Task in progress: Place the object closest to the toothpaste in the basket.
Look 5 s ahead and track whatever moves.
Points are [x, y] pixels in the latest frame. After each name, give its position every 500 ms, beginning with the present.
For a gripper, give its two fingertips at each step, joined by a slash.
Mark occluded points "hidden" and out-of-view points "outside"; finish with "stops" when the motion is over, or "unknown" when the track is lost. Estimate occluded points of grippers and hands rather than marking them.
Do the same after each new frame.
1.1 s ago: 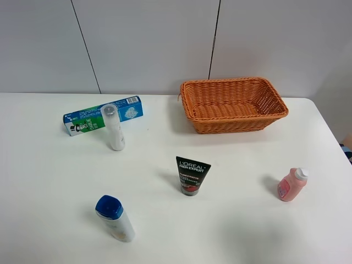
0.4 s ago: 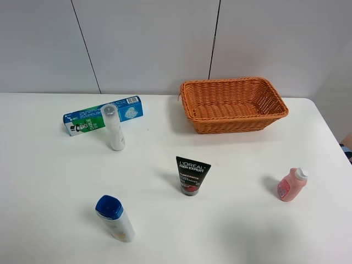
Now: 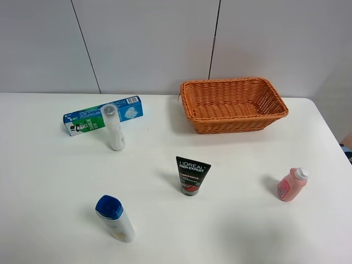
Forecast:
slim white bottle with clear cap: [113, 127] [113, 127] [113, 127] [113, 127] [113, 127] [113, 127] [113, 127] [113, 127] [114, 118] [137, 89] [183, 72]
black robot gripper: outside [31, 94]/[26, 85] [110, 111]/[90, 104] [114, 117]/[94, 109] [118, 122]/[99, 115] [123, 122]/[103, 115] [130, 116]/[110, 109] [130, 124]/[112, 117] [124, 113]/[112, 109] [148, 82]/[137, 78] [198, 65]/[186, 60]

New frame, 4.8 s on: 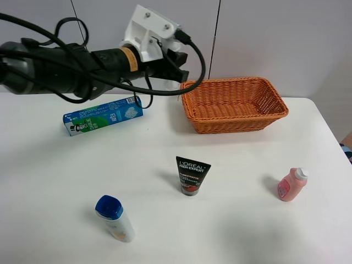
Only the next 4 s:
slim white bottle with clear cap: [171, 65] [201, 81] [217, 82] [228, 100] [240, 108] stops
black robot gripper: [186, 56]/[174, 51] [216, 79]/[203, 74] [228, 80]/[217, 75] [237, 74]/[215, 65] outside outside outside outside outside

